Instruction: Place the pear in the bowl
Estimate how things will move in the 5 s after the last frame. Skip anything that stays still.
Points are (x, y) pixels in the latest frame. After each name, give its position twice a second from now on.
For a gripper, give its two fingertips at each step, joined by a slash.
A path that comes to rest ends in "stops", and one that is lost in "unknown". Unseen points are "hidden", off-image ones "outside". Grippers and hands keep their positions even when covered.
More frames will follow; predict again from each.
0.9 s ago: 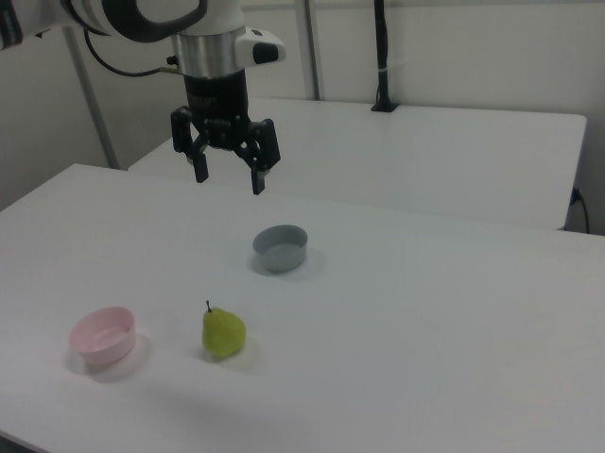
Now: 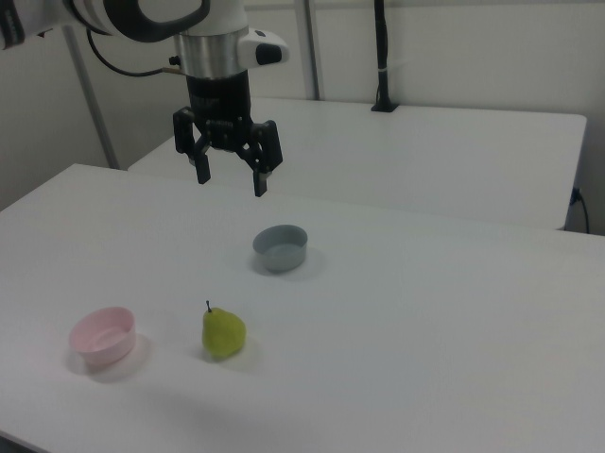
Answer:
green pear: (223, 332) (223, 332) (223, 332) (223, 332) (223, 332) (223, 332) (223, 332) (223, 332) (223, 332) (218, 311) (213, 288)
gripper: (260, 193)/(208, 182) (264, 194)/(212, 182) (256, 199)/(203, 186) (253, 200)/(200, 187) (243, 210)/(191, 201) (213, 269)/(165, 263) (247, 310)/(200, 308) (249, 325)/(202, 324) (248, 337)/(201, 337) (239, 342)/(203, 341) (239, 336)/(207, 336)

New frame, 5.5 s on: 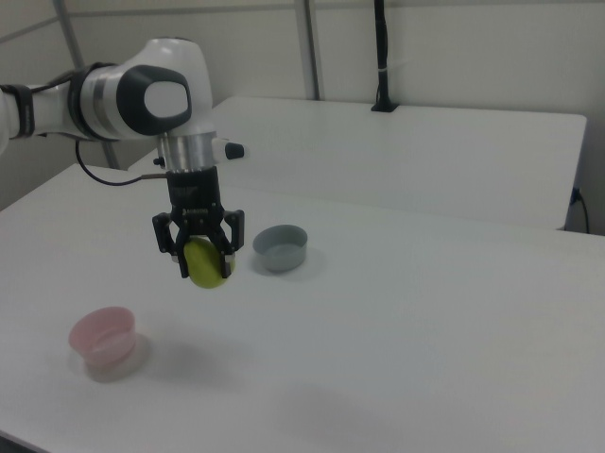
green pear: (207, 262) (137, 265) (83, 272) (86, 292) (89, 312) (93, 323) (98, 327) stops
gripper: (226, 277)/(190, 278) (169, 276)/(133, 276) (93, 283)/(55, 284) (93, 312)/(57, 312) (103, 327)/(67, 326) (111, 338)/(76, 337) (121, 334)/(72, 332) (121, 323)/(73, 321) (127, 282)/(80, 280) (159, 230)/(113, 226) (224, 213)/(180, 206)

